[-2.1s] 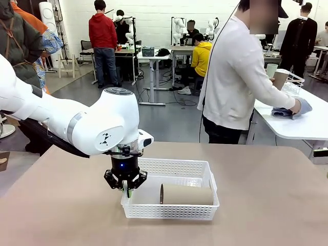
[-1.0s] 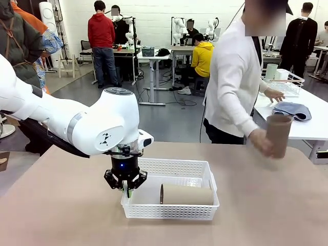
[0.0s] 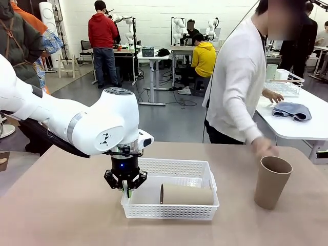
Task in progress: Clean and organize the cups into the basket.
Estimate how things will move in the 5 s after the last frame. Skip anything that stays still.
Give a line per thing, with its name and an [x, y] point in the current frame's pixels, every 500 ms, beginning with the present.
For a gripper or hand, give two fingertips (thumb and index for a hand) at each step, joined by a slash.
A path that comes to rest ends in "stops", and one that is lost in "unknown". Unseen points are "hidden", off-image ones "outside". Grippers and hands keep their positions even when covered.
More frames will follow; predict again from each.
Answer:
brown cup: [272, 182] [272, 182] [272, 182] [272, 182] [272, 182] [271, 183] [269, 184] [268, 183] [267, 182] [275, 157] [285, 126]
light green cup: [271, 72] [271, 72] [271, 72] [272, 72] hidden [281, 58] hidden hidden [279, 75] hidden hidden
blue cloth: [292, 111] [293, 108] [290, 98] [294, 93] [295, 77] [296, 69] [289, 77] [281, 84] [276, 87] [274, 89] [274, 89]
hand on the right: [276, 149]/[274, 157] [298, 108]/[300, 114] [294, 100]/[297, 104] [288, 94]/[291, 97] [290, 77]/[294, 80] [291, 69]/[296, 71] [286, 72]/[291, 76] [282, 76]/[286, 79] [280, 78]/[283, 80] stops
hand on the left: [272, 103]/[280, 102] [280, 96]/[286, 93] [274, 80]/[282, 77] [272, 78]/[276, 75] outside outside [272, 70]/[277, 70] [272, 70]/[277, 70] [273, 71]/[278, 71] stops
robot's right gripper: [317, 156]/outside [315, 159]/outside [299, 176]/[312, 195] [289, 178]/[304, 197] [273, 190]/[288, 208] [268, 192]/[282, 209] [261, 191]/[276, 207] [254, 188]/[268, 204] [252, 195]/[254, 197] [257, 175]/[267, 187] [267, 130]/[276, 140]

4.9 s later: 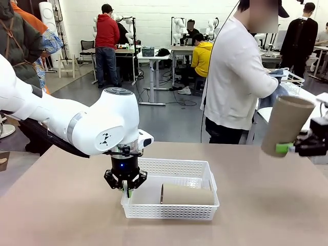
brown cup: [285, 126] [284, 125] [265, 134] [221, 156] [186, 175] [182, 176] [178, 179] stops
light green cup: hidden hidden hidden hidden [291, 61] hidden hidden hidden hidden [291, 77] hidden
blue cloth: [274, 89] [274, 89] [276, 85] [280, 75] [283, 67] hidden hidden hidden hidden [285, 87] [285, 90]
hand on the right: [279, 77]/[282, 80] [279, 79]/[283, 82] [279, 81]/[283, 84] outside outside outside outside outside outside [282, 81]/[288, 83] [286, 88]/[289, 90]
hand on the left: [272, 72]/[277, 72] [273, 75]/[279, 73] [275, 73]/[281, 71] [279, 67]/[285, 63] [281, 63]/[288, 56] outside outside outside [281, 72]/[289, 67] [281, 74]/[291, 70] outside
robot's right gripper: [265, 136]/[274, 146] [267, 131]/[275, 141] [243, 143]/[249, 156] [197, 178]/[203, 194] [196, 178]/[201, 192] [192, 177]/[196, 191] [189, 172]/[193, 188] [198, 144]/[201, 158] [280, 104]/[300, 119] [299, 135]/[321, 145] [303, 130]/[323, 142]

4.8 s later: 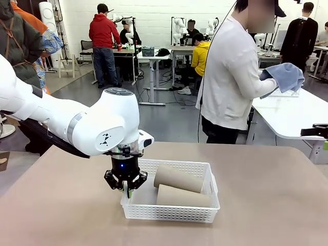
light green cup: hidden [288, 74] [285, 94] [269, 139] [267, 183] stops
blue cloth: [283, 78] [288, 108] [289, 111] [289, 112] [288, 112] [288, 112] [288, 113] [288, 112] [307, 72] [288, 97] [277, 114]
hand on the right: [281, 77]/[286, 77] [294, 104]/[294, 110] [286, 110]/[286, 117] [263, 144]/[264, 154] [259, 174]/[257, 188] [276, 131]/[274, 140] [287, 107]/[288, 112] [301, 96]/[301, 102] [314, 70]/[316, 75] [308, 97]/[307, 103] [295, 115]/[292, 121]
hand on the left: outside [278, 77]/[285, 65] [276, 87]/[286, 82] [291, 99]/[306, 99] [303, 100]/[312, 99] [281, 101]/[289, 100] [258, 115]/[262, 113] [267, 88]/[273, 86] [281, 61]/[286, 58] outside outside
robot's right gripper: [301, 133]/[322, 144] [300, 134]/[320, 145] [300, 134]/[321, 145] [300, 134]/[321, 145] [300, 134]/[321, 145] [300, 135]/[320, 146] [284, 152]/[301, 163] [285, 163]/[298, 178] [275, 171]/[289, 187] [264, 182]/[280, 197] [253, 187]/[271, 202]

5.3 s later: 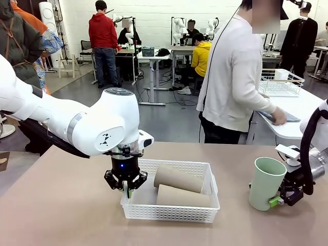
light green cup: [267, 183] [265, 185] [266, 169] [270, 108] [271, 96] [248, 100] [210, 129] [203, 160] [196, 163] [192, 170] [191, 177]
blue cloth: [278, 115] [283, 112] [275, 108] hidden hidden hidden [275, 108] stops
hand on the right: [281, 118]/[277, 124] [287, 108]/[288, 113] [269, 101]/[271, 106] outside [291, 117]/[299, 122] stops
robot's right gripper: [250, 187]/[268, 203] [251, 197]/[254, 200] [248, 180]/[263, 192] [252, 111]/[263, 114] [252, 107]/[263, 109] [245, 112]/[254, 116] [199, 142]/[197, 152] [220, 169]/[218, 179] [206, 168]/[206, 178] [198, 176]/[199, 186] [199, 178]/[202, 189]

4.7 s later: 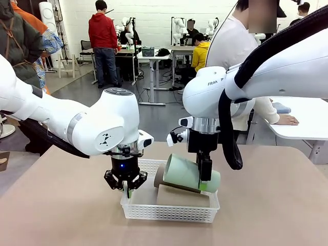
robot's right gripper: [199, 179]/[201, 189] [198, 178]/[201, 189] [197, 169]/[200, 180] [233, 108]/[242, 118] [312, 118]/outside [310, 123]/outside stops

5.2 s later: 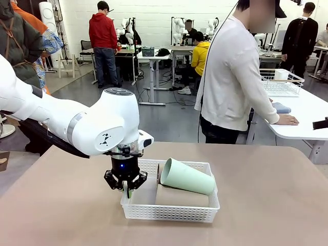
white perforated plastic basket: [171, 191] [171, 191] [171, 191] [171, 191] [171, 191] [171, 191] [151, 186] [110, 177] [91, 173] [85, 174] [83, 175]
brown cup: [181, 199] [181, 199] [181, 199] [181, 199] [181, 199] [181, 199] [162, 195] [121, 185] [101, 180] [93, 180] [91, 180]
brown cup: [180, 179] [180, 179] [180, 179] [180, 179] [180, 179] [180, 179] [164, 175] [128, 166] [113, 162] hidden hidden
light green cup: [187, 178] [187, 178] [187, 178] [187, 178] [187, 178] [187, 178] [169, 174] [130, 165] [110, 161] [102, 160] [100, 161]
robot's left gripper: [129, 196]/[127, 196] [129, 196]/[127, 196] [129, 196]/[127, 196] [129, 196]/[127, 196] [129, 196]/[127, 196] [129, 196]/[127, 196] [118, 194]/[116, 194] [70, 179]/[69, 179] [47, 179]/[46, 179] [56, 176]/[32, 174] [56, 174]/[32, 172]
robot's right gripper: [313, 126]/outside [327, 138]/outside outside outside outside stops

